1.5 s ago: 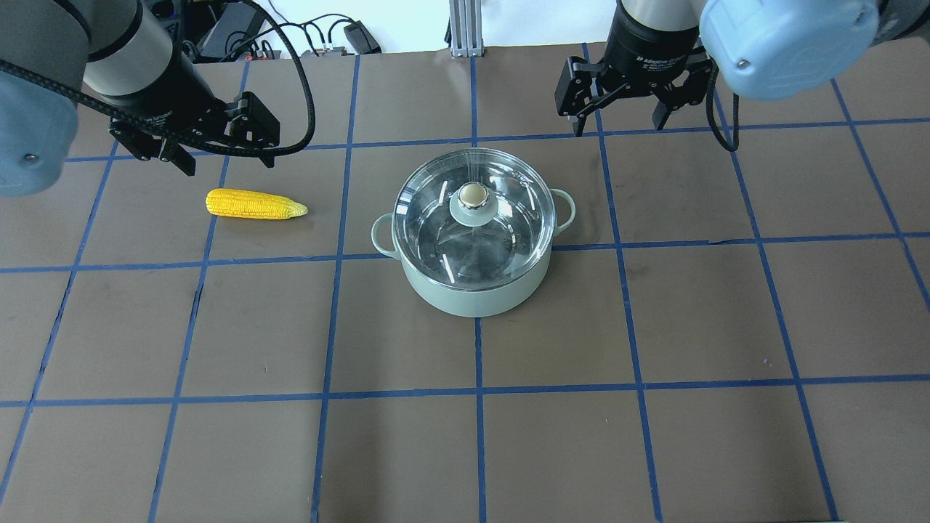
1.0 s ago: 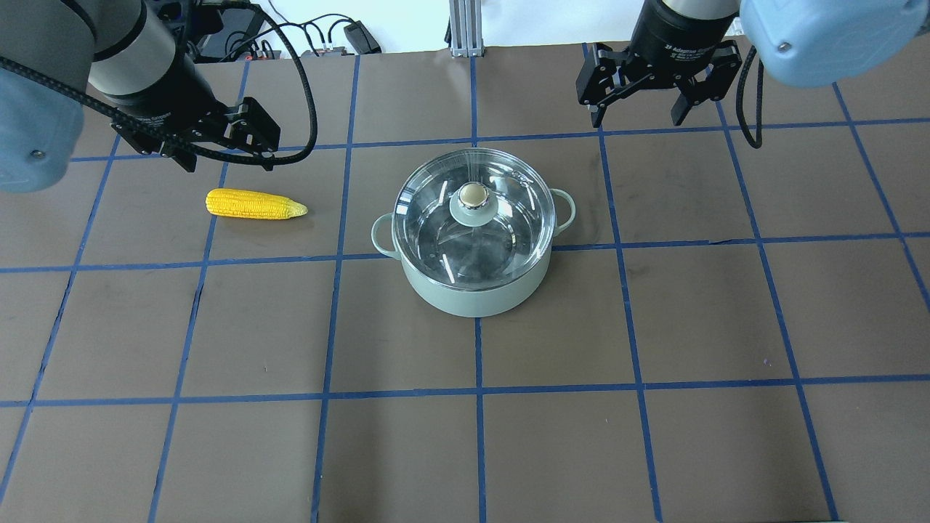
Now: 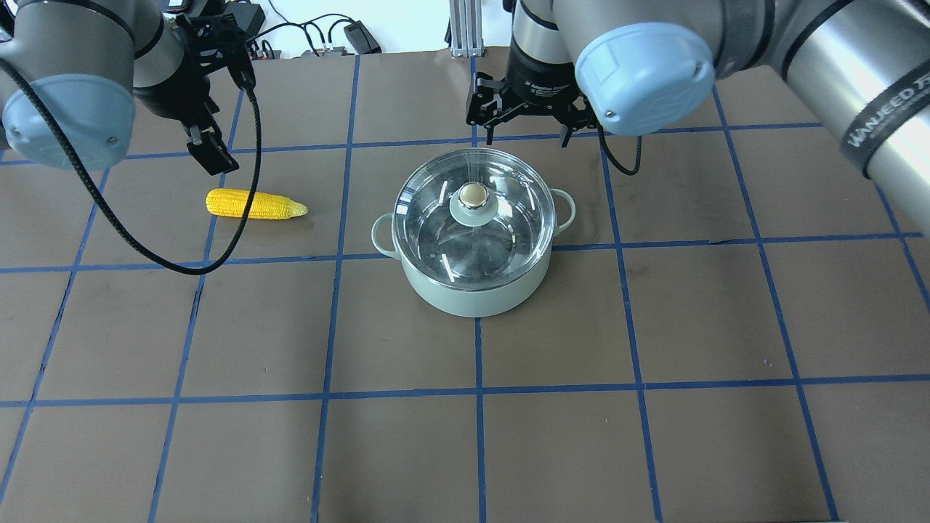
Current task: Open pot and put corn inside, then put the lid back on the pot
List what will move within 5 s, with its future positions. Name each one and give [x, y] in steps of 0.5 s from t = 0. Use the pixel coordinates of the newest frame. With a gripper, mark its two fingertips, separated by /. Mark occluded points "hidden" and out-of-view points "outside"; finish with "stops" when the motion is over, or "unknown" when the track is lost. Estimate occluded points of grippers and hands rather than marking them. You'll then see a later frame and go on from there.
yellow corn cob: [256, 205] [256, 205] [256, 205] [256, 205] [256, 205] [256, 205] [254, 203] [241, 190] [229, 178] [216, 158] [221, 130]
robot's left gripper: [213, 116]/[231, 169] [193, 137]/[197, 186] [213, 163]/[212, 207] [227, 181]/[226, 222] [236, 179]/[230, 220] [242, 183]/[233, 224] [246, 189]/[237, 228] [248, 193]/[241, 224] [224, 186]/[218, 207] [199, 150]/[194, 173] [204, 121]/[202, 140]
robot's right gripper: [492, 140]/[561, 143] [517, 129]/[585, 129] [608, 112]/[685, 113] [645, 106]/[729, 109] [681, 109]/[769, 110] [663, 114]/[750, 116] [643, 117]/[728, 121] stops

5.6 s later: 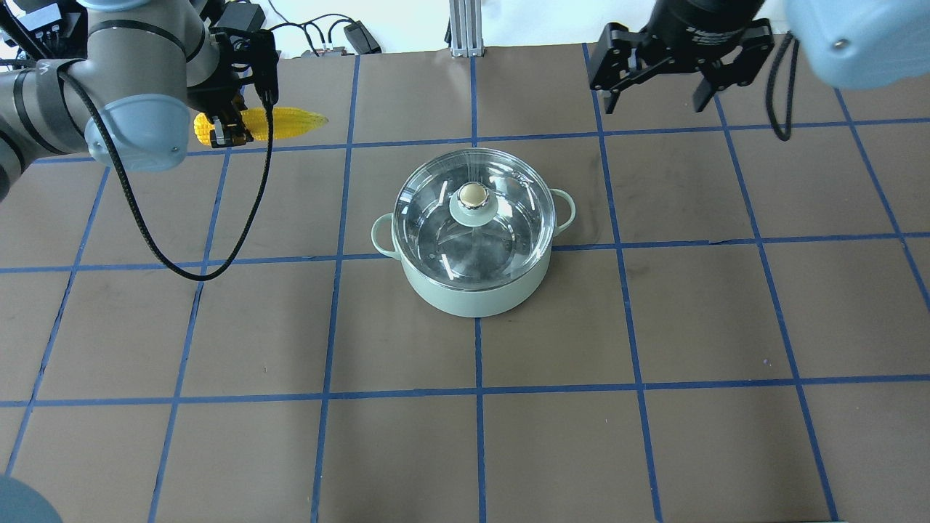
yellow corn cob: [259, 125] [261, 127] [262, 129] [263, 131] [264, 132] [264, 132] [264, 132] [264, 132] [281, 130] [334, 140] [400, 154]
glass lid with knob: [474, 218] [474, 218] [474, 218] [474, 218] [474, 218] [474, 218] [472, 218] [471, 214] [530, 185] [603, 174] [680, 169]
robot's left gripper: [245, 120]/[246, 140] [247, 124]/[249, 143] [248, 125]/[250, 144] [250, 126]/[251, 146] [251, 129]/[252, 149] [251, 130]/[252, 149] [251, 129]/[252, 148] [250, 128]/[252, 147] [260, 126]/[262, 145] [306, 125]/[308, 145] [384, 142]/[387, 163]
robot's right gripper: [613, 107]/[696, 106] [488, 126]/[559, 132] [438, 169]/[501, 176] [445, 202]/[506, 207] [443, 196]/[502, 202] [444, 198]/[501, 205] [455, 204]/[491, 208] [457, 197]/[489, 201] [495, 169]/[530, 172] [633, 141]/[670, 142] [711, 140]/[748, 138]

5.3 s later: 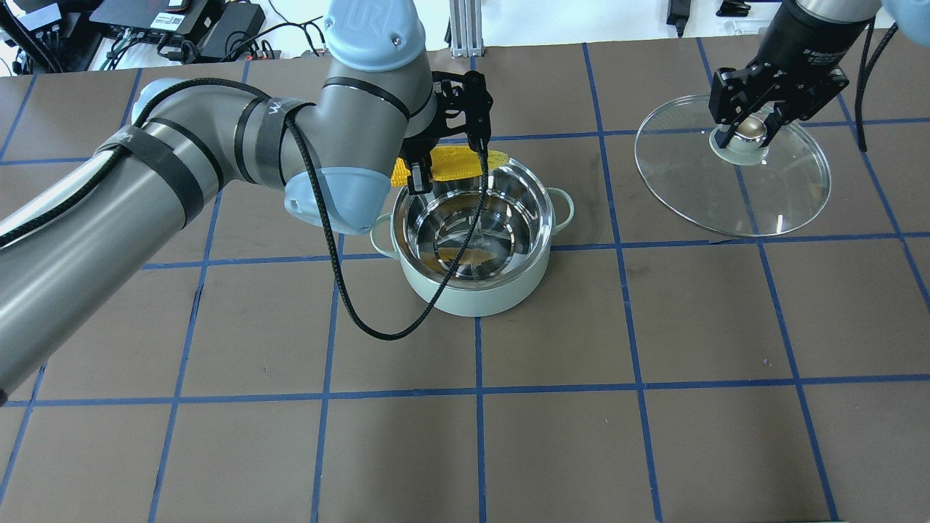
yellow corn cob: [445, 164] [469, 183] [485, 200] [479, 214] [473, 227] stops
glass lid with knob: [732, 166] [732, 166] [719, 166] [678, 167] [637, 168] [568, 179] [483, 195] [458, 206] [461, 213] stops
robot's left gripper: [424, 161]/[426, 182] [455, 189]/[456, 209] [454, 181]/[457, 217] [448, 159]/[453, 213] [402, 127]/[419, 182] [315, 115]/[359, 155] [270, 146]/[331, 161] [238, 163]/[304, 164] [229, 170]/[295, 168] [216, 172]/[285, 170] [210, 171]/[281, 169]
robot's right gripper: [724, 143]/[761, 142] [724, 145]/[760, 143] [722, 144]/[759, 143] [720, 142]/[757, 142] [654, 142]/[692, 143] [537, 153]/[575, 158] [448, 170]/[483, 178] [444, 187]/[478, 194] [448, 194]/[482, 200] stops

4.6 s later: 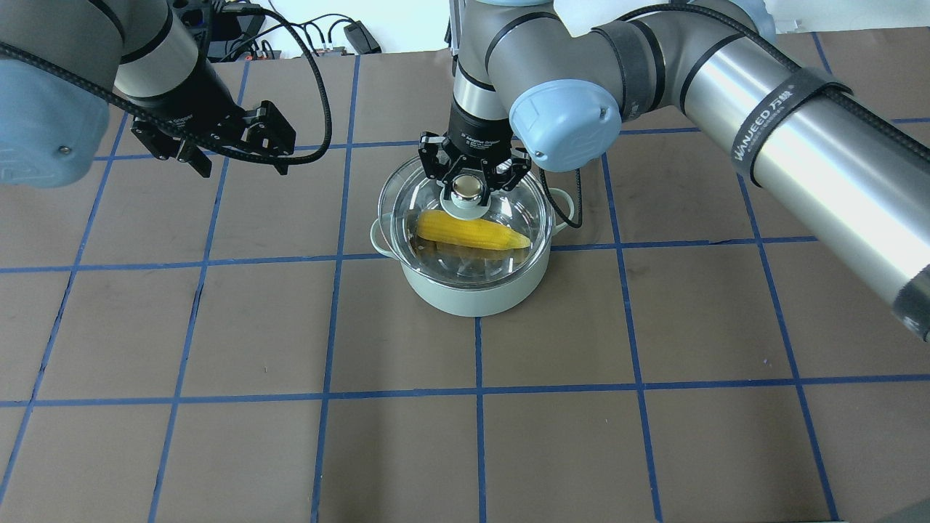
robot's right gripper: [450, 197]/[483, 202] [454, 200]/[487, 205] [458, 203]/[490, 208] [460, 203]/[493, 208] [458, 201]/[491, 206] [461, 207]/[494, 212] [449, 198]/[504, 206] [449, 197]/[503, 205] [460, 204]/[493, 209] [457, 195]/[490, 200] [459, 192]/[491, 197]

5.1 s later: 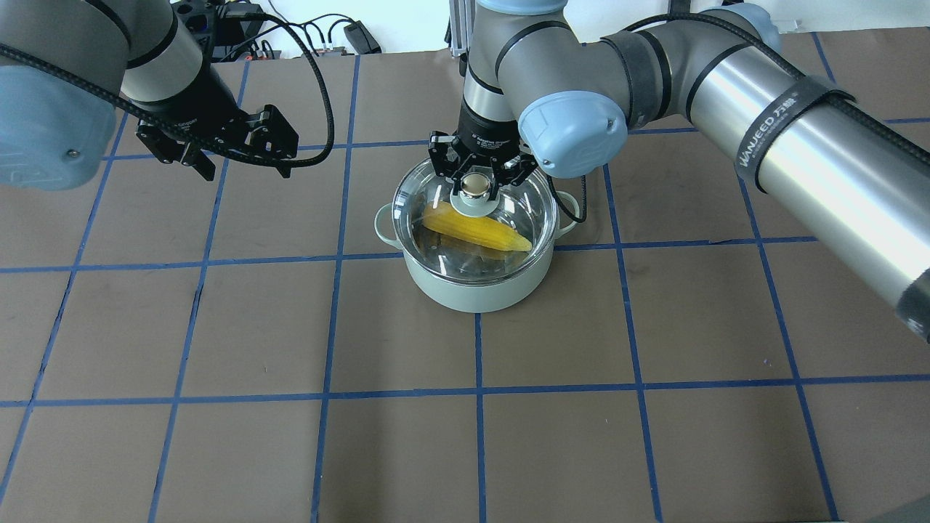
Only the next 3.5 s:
robot's right gripper: [459, 192]/[492, 197] [459, 191]/[492, 195] [459, 188]/[493, 193] [449, 180]/[504, 188] [504, 143]/[563, 148] [617, 128]/[691, 123] [642, 137]/[723, 128] [641, 137]/[724, 129]

